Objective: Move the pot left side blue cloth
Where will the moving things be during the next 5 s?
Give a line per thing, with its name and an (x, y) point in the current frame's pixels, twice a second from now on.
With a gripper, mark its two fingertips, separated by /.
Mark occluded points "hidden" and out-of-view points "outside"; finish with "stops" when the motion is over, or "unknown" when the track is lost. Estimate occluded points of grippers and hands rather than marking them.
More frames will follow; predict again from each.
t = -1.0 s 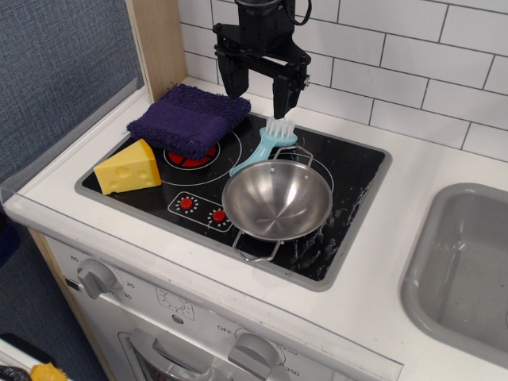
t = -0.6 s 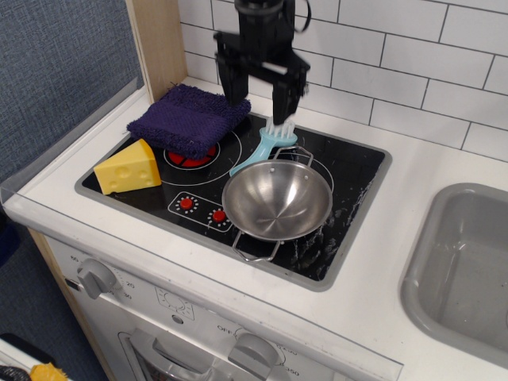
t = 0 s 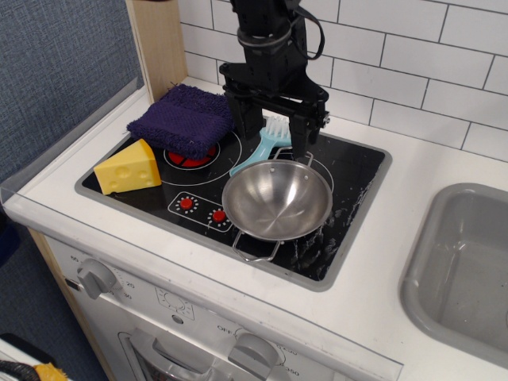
small steel pot: (277, 201) (277, 201) (277, 201) (285, 207) (271, 206) (236, 135) (203, 79) (186, 88) (170, 99) (173, 100) (179, 101)
black robot gripper: (250, 140)/(299, 157) (269, 193)/(322, 222) (294, 236)/(346, 273) (307, 244)/(331, 263) (303, 221)/(316, 233) (259, 131)/(271, 141) (220, 67)/(231, 75) (205, 79)/(215, 86) (190, 94)/(201, 100) (198, 93)/(224, 104) (201, 83)/(245, 101)

